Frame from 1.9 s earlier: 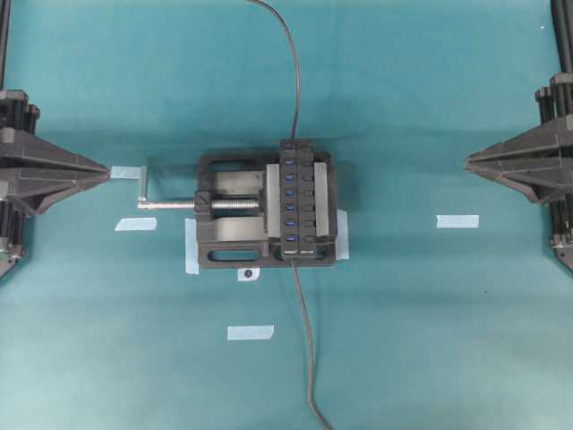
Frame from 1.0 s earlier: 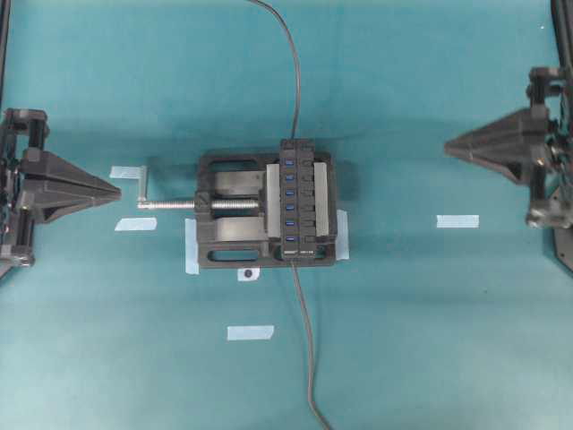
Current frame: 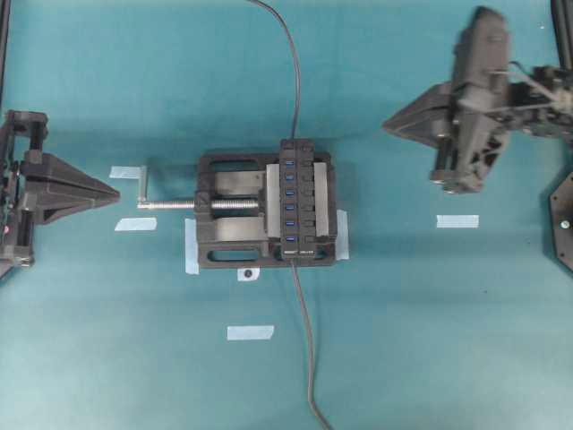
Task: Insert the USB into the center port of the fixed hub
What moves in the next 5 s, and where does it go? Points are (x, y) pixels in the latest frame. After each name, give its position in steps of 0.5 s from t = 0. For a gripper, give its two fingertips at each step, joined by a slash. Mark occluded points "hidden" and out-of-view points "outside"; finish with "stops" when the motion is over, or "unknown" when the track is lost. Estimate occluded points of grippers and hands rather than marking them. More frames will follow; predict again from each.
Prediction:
robot's left gripper: (110, 182)/(110, 184) (107, 181)/(107, 184) (105, 181)/(105, 184) (104, 180)/(104, 183) (103, 180)/(103, 182) (103, 178)/(103, 181) (103, 178)/(102, 181) (103, 178)/(103, 181) (102, 178)/(101, 181) stops
robot's right gripper: (386, 123)/(386, 123) (346, 125)/(346, 124) (323, 128)/(323, 128) (314, 131)/(314, 131) (297, 143)/(299, 122) (293, 165)/(296, 118) (286, 166)/(289, 120) (286, 164)/(289, 122) (286, 155)/(288, 130) (285, 149)/(286, 133) (284, 142)/(284, 137)

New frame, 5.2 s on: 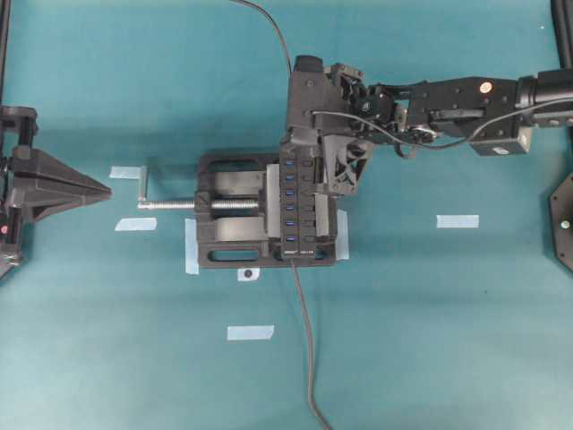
black USB plug with cable: (288, 145) (286, 145) (286, 146) (285, 151) (285, 157) (285, 162) (287, 164) (288, 170) (289, 179) (289, 185) (289, 187)
robot's right gripper: (284, 142)/(284, 137) (279, 142)/(279, 138) (283, 140)/(284, 136) (280, 149)/(281, 145) (280, 152)/(280, 147) (279, 156)/(280, 151) (283, 160)/(284, 156) (285, 167)/(286, 163) (284, 177)/(285, 173) (283, 180)/(284, 176) (283, 182)/(284, 178)

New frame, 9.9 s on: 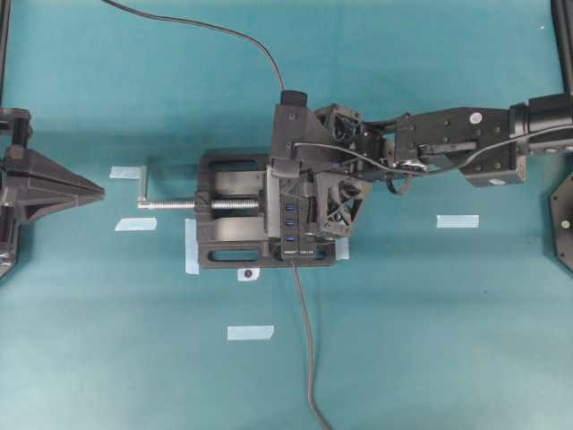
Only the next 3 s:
robot's right gripper: (291, 190)/(291, 186) (295, 193)/(295, 189) (295, 193)/(295, 189) (293, 193)/(293, 189) (283, 211)/(285, 182) (286, 219)/(289, 180) (286, 209)/(290, 170)

